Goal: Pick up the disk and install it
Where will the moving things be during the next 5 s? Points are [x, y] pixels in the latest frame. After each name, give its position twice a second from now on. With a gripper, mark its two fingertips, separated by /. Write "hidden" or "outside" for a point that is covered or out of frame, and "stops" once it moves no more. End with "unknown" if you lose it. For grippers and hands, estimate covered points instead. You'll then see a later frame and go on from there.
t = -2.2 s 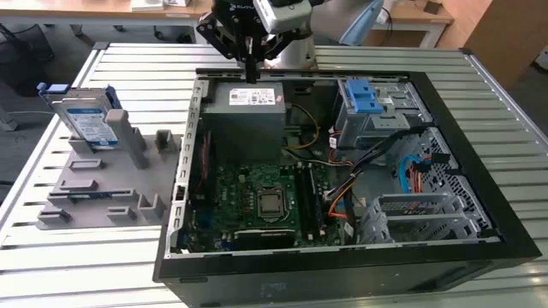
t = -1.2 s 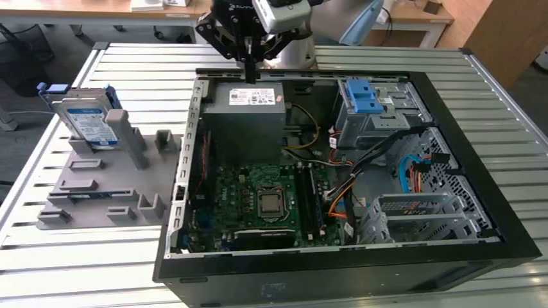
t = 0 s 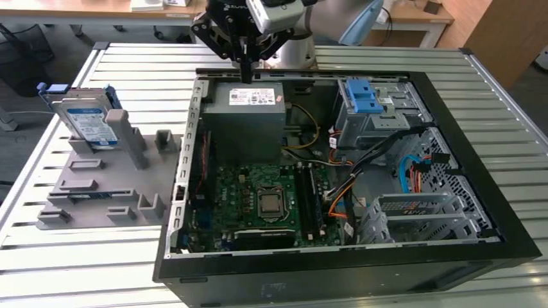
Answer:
gripper: [248, 81]/[248, 81] [246, 81]/[245, 81] [245, 81]/[245, 81] [244, 81]/[243, 81] [241, 81]/[241, 81] [238, 81]/[238, 81] [235, 81]/[234, 81] [232, 81]/[232, 81] [231, 82]/[230, 82] stops

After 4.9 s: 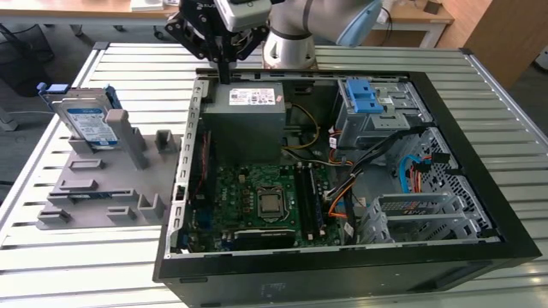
gripper: [227, 82]/[227, 82] [225, 82]/[225, 82] [221, 82]/[221, 82] [217, 81]/[216, 81] [212, 81]/[211, 81] [207, 81]/[207, 81] [203, 81]/[203, 81] [199, 81]/[199, 81] [195, 81]/[194, 81] [191, 80]/[190, 80] [187, 80]/[186, 80]

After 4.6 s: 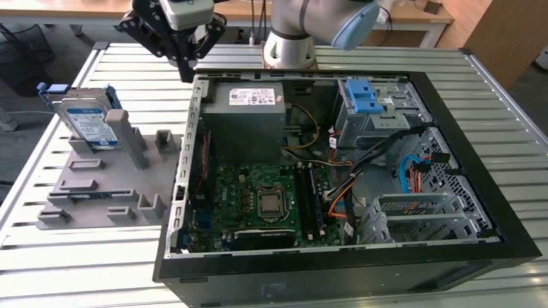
gripper: [190, 80]/[190, 80] [186, 80]/[186, 80] [182, 80]/[181, 80] [177, 80]/[177, 80] [173, 80]/[173, 80] [169, 80]/[168, 80] [164, 80]/[164, 80] [160, 80]/[159, 80] [158, 80]/[158, 80] stops

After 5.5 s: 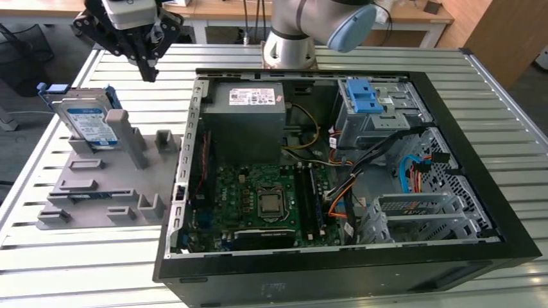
gripper: [152, 80]/[152, 80] [149, 80]/[149, 80] [147, 80]/[146, 80] [144, 80]/[144, 80] [142, 79]/[141, 79] [139, 79]/[139, 79] [136, 79]/[136, 79] [133, 79]/[133, 79] [130, 79]/[130, 79] [128, 79]/[127, 79] [125, 79]/[125, 79]

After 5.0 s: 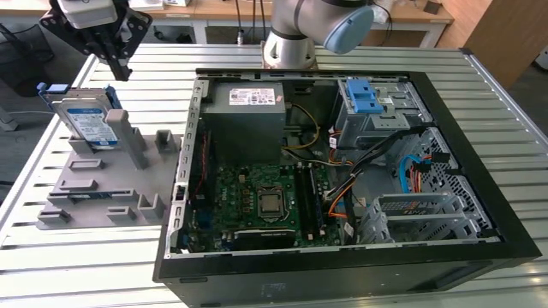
gripper: [125, 79]/[125, 79] [123, 79]/[123, 79] [123, 79]/[123, 79] [123, 79]/[123, 79] [121, 79]/[121, 79] [115, 79]/[115, 79] [108, 78]/[108, 78] [101, 77]/[100, 77] [99, 77]/[98, 77] [97, 77]/[97, 77] [91, 77]/[91, 77]

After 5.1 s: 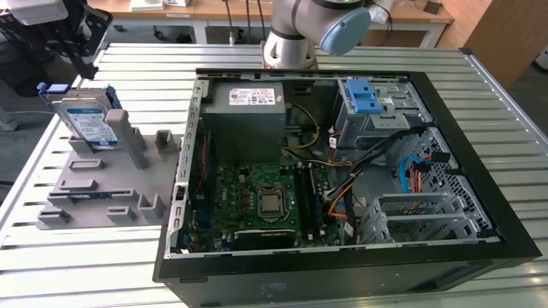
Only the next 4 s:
gripper: [91, 77]/[91, 77] [87, 77]/[86, 77] [81, 77]/[81, 77] [78, 77]/[78, 77] [75, 78]/[74, 78] [70, 79]/[70, 79] [64, 78]/[64, 77] [57, 77]/[56, 77] [50, 77]/[50, 77]

